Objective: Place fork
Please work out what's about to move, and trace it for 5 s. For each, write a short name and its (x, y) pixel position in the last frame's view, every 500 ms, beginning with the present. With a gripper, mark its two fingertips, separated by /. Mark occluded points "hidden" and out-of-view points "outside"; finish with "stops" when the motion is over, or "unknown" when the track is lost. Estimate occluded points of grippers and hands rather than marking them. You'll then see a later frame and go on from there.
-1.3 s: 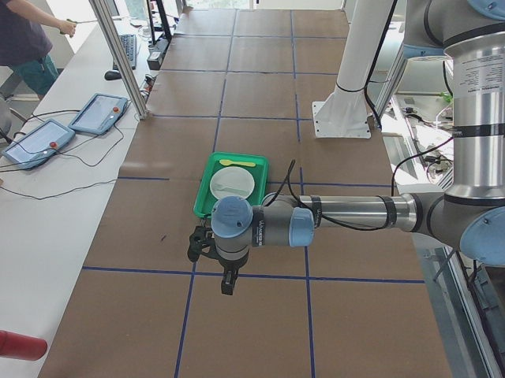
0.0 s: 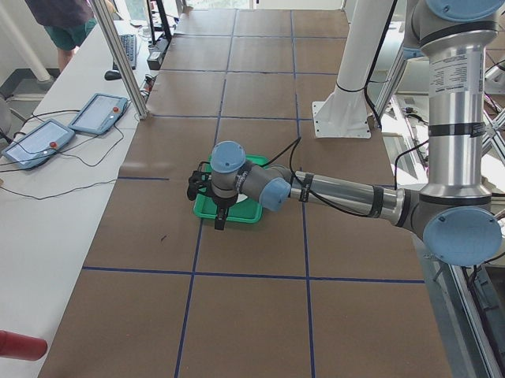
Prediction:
pale green plastic fork: hidden (232, 190) (232, 190) (232, 190) (232, 190) (232, 190) (231, 189) (228, 187) (226, 193) (225, 203) (224, 211)
black robot gripper: (219, 230)/(220, 226) (220, 205)/(222, 201) (223, 194)/(225, 191) (226, 195)/(228, 190) (227, 196)/(228, 191) (227, 193)/(229, 190) (227, 191)/(228, 188) (225, 189)/(226, 187) (223, 195)/(224, 193) (222, 204)/(223, 201) (220, 212)/(221, 209)

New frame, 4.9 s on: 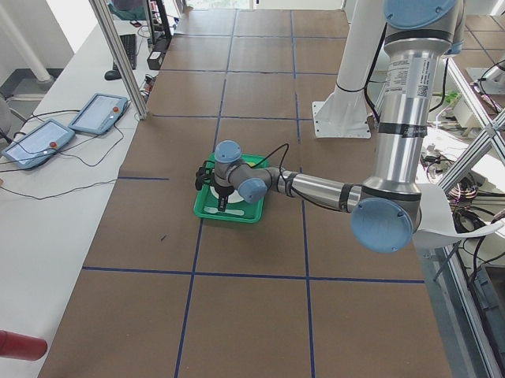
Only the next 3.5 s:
black robot gripper: (221, 212)/(222, 209) (217, 215)/(218, 212) (212, 220)/(213, 216) (201, 251)/(203, 248) (220, 288)/(222, 284) (225, 296)/(227, 292) stops

